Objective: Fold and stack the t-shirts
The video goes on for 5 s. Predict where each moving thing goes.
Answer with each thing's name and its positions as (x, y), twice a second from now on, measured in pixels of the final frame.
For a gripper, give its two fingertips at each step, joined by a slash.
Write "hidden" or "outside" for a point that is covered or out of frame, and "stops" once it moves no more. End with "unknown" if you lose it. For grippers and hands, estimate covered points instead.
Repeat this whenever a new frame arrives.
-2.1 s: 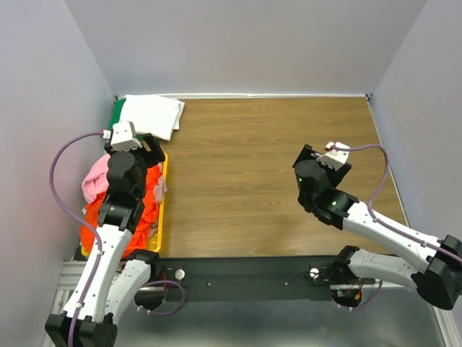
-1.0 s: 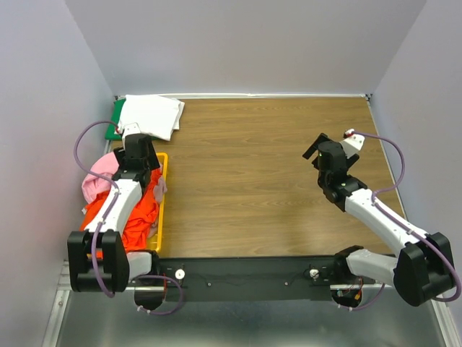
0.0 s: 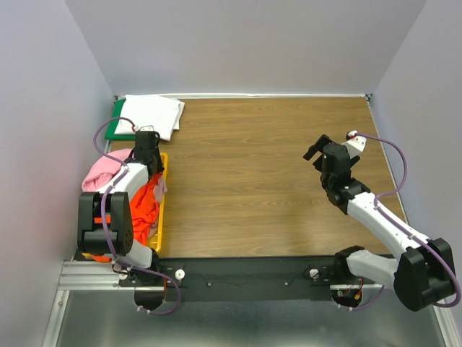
orange t-shirt: (123, 212) (123, 212) (130, 189) (147, 132) (250, 130) (282, 181) (290, 194) (290, 194) (290, 194) (290, 194) (276, 183)
robot's left gripper: (150, 168)/(156, 166) (155, 167)/(155, 167) (124, 117)/(124, 117) (118, 24)/(118, 24) outside (238, 88)/(255, 88) (237, 156)/(251, 160) (232, 191)/(243, 195) (237, 203)/(248, 207) (243, 208)/(246, 209) (246, 149)/(246, 149)
robot's right gripper: (313, 147)/(333, 159) (315, 146)/(335, 158) (316, 145)/(336, 157) (319, 142)/(339, 154) (328, 136)/(349, 149) (327, 144)/(348, 157) (307, 160)/(328, 170) (304, 161)/(325, 171) stops

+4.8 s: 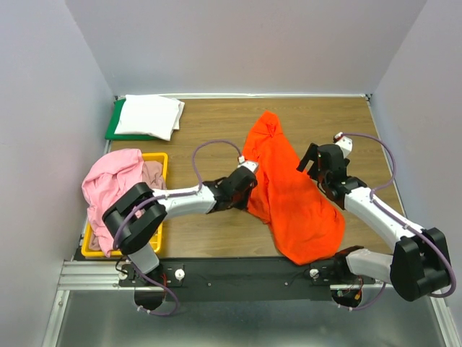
orange t-shirt: (291, 194) (253, 166) (240, 168) (243, 166) (264, 153) (279, 155) (277, 161) stops
robot's left gripper: (246, 202)/(246, 202) (212, 100)/(212, 100) (206, 124)/(206, 124) (204, 121)/(204, 121) (188, 101)/(188, 101) (207, 131)/(207, 131) (210, 136)/(210, 136) (210, 138)/(210, 138) stops
robot's right gripper: (303, 162)/(324, 171) (290, 166)/(310, 172) (264, 191)/(284, 193) (276, 198)/(278, 198) (309, 121)/(309, 121) (301, 98)/(323, 102) (295, 155)/(311, 158) (276, 188)/(288, 190) (262, 212)/(273, 213) (269, 219)/(280, 219) (277, 217)/(277, 217)

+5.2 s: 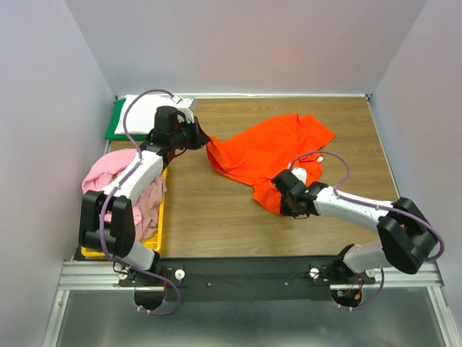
orange t-shirt: (276, 159) (274, 158) (274, 158) (274, 158) (274, 158) (274, 158) (269, 150) (266, 155) stops
robot's left gripper: (209, 138)/(209, 138) (175, 135)/(192, 134) (210, 170)/(228, 178) (218, 176)/(234, 188) (224, 180)/(232, 186) (224, 174)/(224, 174) (190, 133)/(191, 133) (180, 156)/(192, 155) (179, 173)/(189, 172) (182, 179)/(187, 179) (182, 189)/(188, 189)
robot's right gripper: (285, 211)/(285, 211) (311, 188)/(311, 188) (314, 186)/(314, 186) (315, 186)/(315, 186) (316, 185)/(316, 185) (316, 186)/(316, 186) (316, 186)/(316, 186) (316, 185)/(316, 185) (322, 184)/(322, 184) (327, 181)/(327, 181) (328, 180)/(328, 180)

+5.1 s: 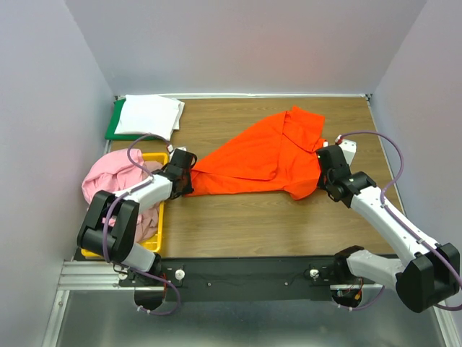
orange t-shirt: (269, 158) (270, 157) (274, 153) (217, 132) (181, 143) (203, 143) (259, 145) (288, 172) (267, 178) (255, 176) (255, 176)
robot's left gripper: (183, 190)/(188, 189) (190, 194)/(190, 194) (193, 158)/(193, 158) (171, 58)/(171, 58) (185, 101)/(185, 101) (217, 113)/(217, 113) (288, 78)/(288, 78) (213, 140)/(213, 140) (181, 146)/(181, 146) (177, 148)/(177, 148) (176, 149)/(176, 149)
robot's right gripper: (328, 181)/(328, 181) (328, 180)/(328, 180) (326, 166)/(326, 166) (366, 69)/(366, 69) (303, 114)/(303, 114) (275, 140)/(275, 140) (306, 129)/(306, 129) (306, 150)/(306, 150) (299, 180)/(308, 182) (299, 192)/(311, 194) (299, 195)/(307, 197)

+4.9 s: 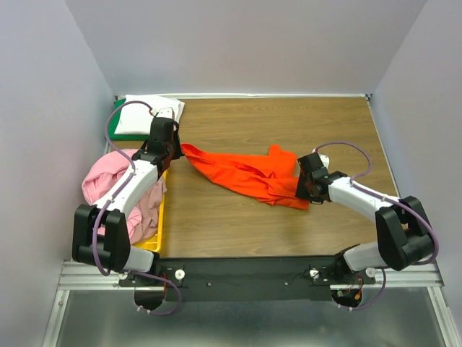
orange t-shirt: (255, 176) (255, 176) (259, 176) (275, 112) (282, 104) (274, 128) (283, 109) (287, 111) (282, 156) (279, 174) (278, 176)
robot's left gripper: (176, 149)/(176, 149) (176, 149)/(176, 149) (179, 146)/(179, 146) (185, 77)/(185, 77) (158, 64)/(158, 64) (197, 77)/(197, 77) (183, 72)/(183, 72) (155, 79)/(155, 79) (198, 84)/(198, 84) (203, 103)/(221, 100) (219, 140)/(237, 140)
robot's right gripper: (299, 195)/(309, 197) (303, 194)/(303, 194) (311, 171)/(311, 171) (350, 72)/(350, 72) (411, 49)/(411, 49) (345, 56)/(345, 56) (383, 38)/(383, 38) (431, 23)/(431, 23) (339, 37)/(339, 37) (302, 97)/(325, 98) (293, 136)/(315, 138)

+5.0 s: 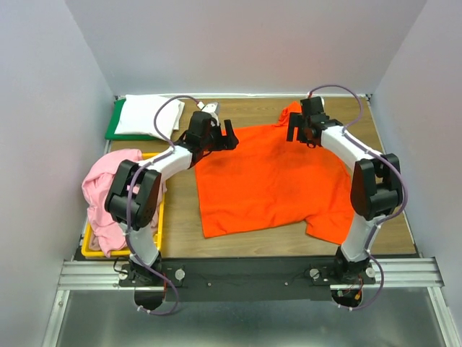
orange t-shirt: (278, 176) (278, 176) (277, 170) (274, 160) (271, 155) (271, 154) (271, 154) (271, 152) (272, 148) stops
robot's left gripper: (219, 141)/(237, 141) (220, 152)/(237, 153) (219, 141)/(236, 141) (218, 127)/(234, 126) (220, 118)/(235, 117) (212, 120)/(228, 120) (204, 150)/(222, 150) (207, 142)/(224, 142) (209, 133)/(226, 133) (194, 128)/(214, 128) (189, 178)/(202, 177)
robot's right gripper: (292, 138)/(314, 140) (285, 148)/(305, 151) (286, 142)/(305, 147) (284, 132)/(302, 138) (282, 126)/(299, 133) (284, 124)/(301, 130) (291, 135)/(310, 140) (293, 140)/(312, 145) (295, 133)/(313, 139) (293, 124)/(311, 130) (300, 130)/(321, 136)

